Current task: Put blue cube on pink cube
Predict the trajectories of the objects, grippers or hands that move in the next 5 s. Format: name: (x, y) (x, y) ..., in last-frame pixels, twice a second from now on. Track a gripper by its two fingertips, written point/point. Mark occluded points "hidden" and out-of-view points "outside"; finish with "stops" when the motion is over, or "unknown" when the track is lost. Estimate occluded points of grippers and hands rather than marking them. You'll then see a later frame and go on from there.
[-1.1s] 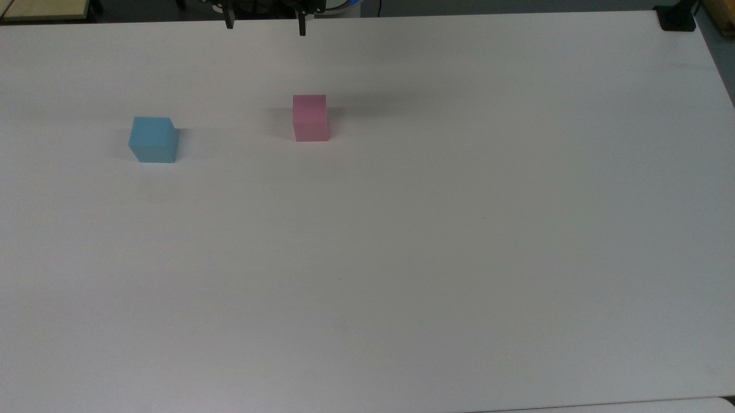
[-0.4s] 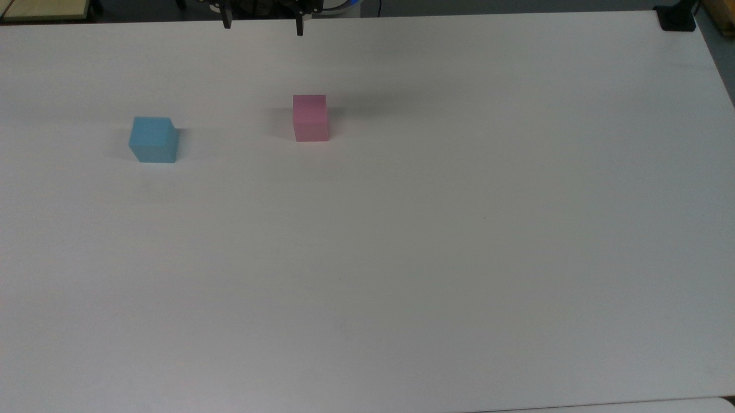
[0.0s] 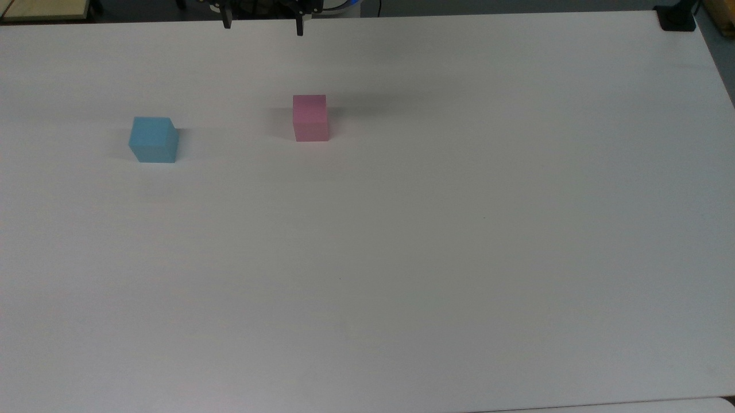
blue cube: (154, 139) (154, 139) (154, 139) (154, 139) (154, 139) (154, 139) (153, 140) (152, 140) (150, 141) (131, 103) (109, 36)
black two-finger gripper: (227, 28)/(300, 34) (198, 24)/(270, 32) (106, 17)/(182, 22) (81, 46)/(147, 52) (105, 111)/(161, 116) (117, 127)/(170, 129) (116, 132)/(170, 134) (126, 138)/(176, 141) (128, 141)/(173, 146) (105, 99)/(153, 109) (76, 29)/(135, 45)

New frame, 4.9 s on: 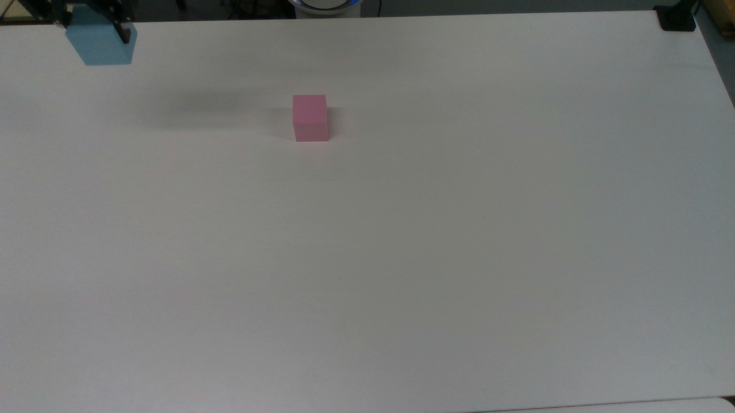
blue cube: (101, 34) (178, 53) (256, 43) (286, 19) (309, 20) (313, 67) (310, 90) stops
black two-finger gripper: (68, 26)/(126, 42) (149, 48)/(207, 63) (229, 44)/(284, 52) (259, 20)/(313, 24) (285, 21)/(333, 22) (293, 74)/(334, 73) (291, 94)/(330, 97) (287, 96)/(331, 99) (268, 93)/(322, 97) (279, 40)/(345, 45) (277, 9)/(347, 13)

